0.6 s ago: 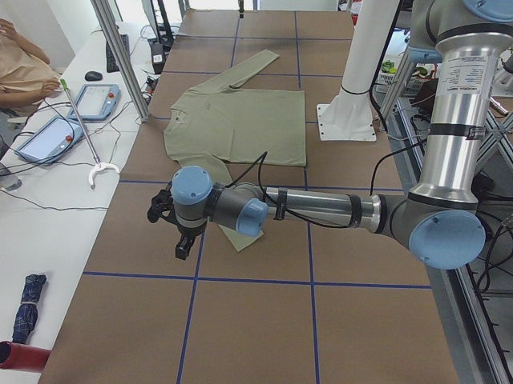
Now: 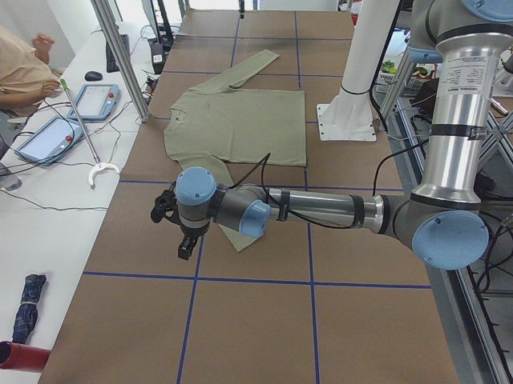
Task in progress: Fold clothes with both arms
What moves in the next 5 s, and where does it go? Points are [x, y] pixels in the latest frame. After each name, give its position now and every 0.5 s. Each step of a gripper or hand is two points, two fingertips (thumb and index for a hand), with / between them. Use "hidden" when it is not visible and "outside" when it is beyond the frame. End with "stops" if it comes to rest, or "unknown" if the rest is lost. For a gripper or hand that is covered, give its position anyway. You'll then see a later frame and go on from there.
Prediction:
right gripper: [240, 18]/[243, 18] [245, 27]/[247, 26] [249, 36]/[252, 35] [253, 41]/[256, 40] [257, 45]/[261, 43] [261, 50]/[265, 46] [262, 50]/[266, 48] stops
human hand on the left: [46, 42]/[53, 39] [47, 44]/[51, 40] [47, 45]/[50, 41] [35, 40]/[35, 35] [19, 34]/[17, 29] [4, 28]/[0, 22] outside outside outside outside outside

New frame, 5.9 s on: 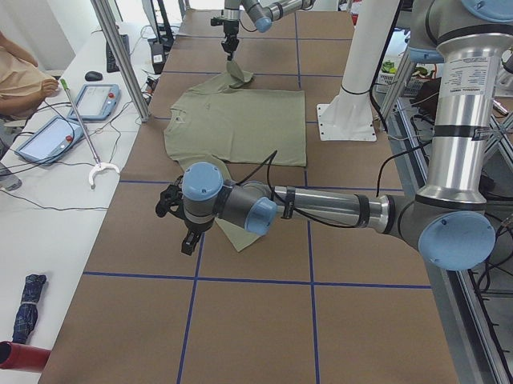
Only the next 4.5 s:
left gripper: [184, 253]/[190, 254] [184, 250]/[190, 252] [184, 249]/[191, 252] [185, 249]/[191, 251] [186, 248]/[192, 250] [187, 245]/[193, 248] [198, 244]/[204, 247] [210, 252]/[217, 254] [219, 258]/[226, 260] [224, 259]/[231, 261]
right gripper: [228, 60]/[231, 60] [201, 74]/[204, 74] [200, 90]/[203, 90] [202, 107]/[205, 107] [203, 120]/[208, 119] [203, 128]/[212, 125] [198, 119]/[210, 117] [196, 104]/[207, 103] [195, 95]/[207, 95] [194, 92]/[206, 92]
human hand on the left: outside outside outside outside outside [9, 42]/[2, 34] outside [3, 32]/[0, 26] stops

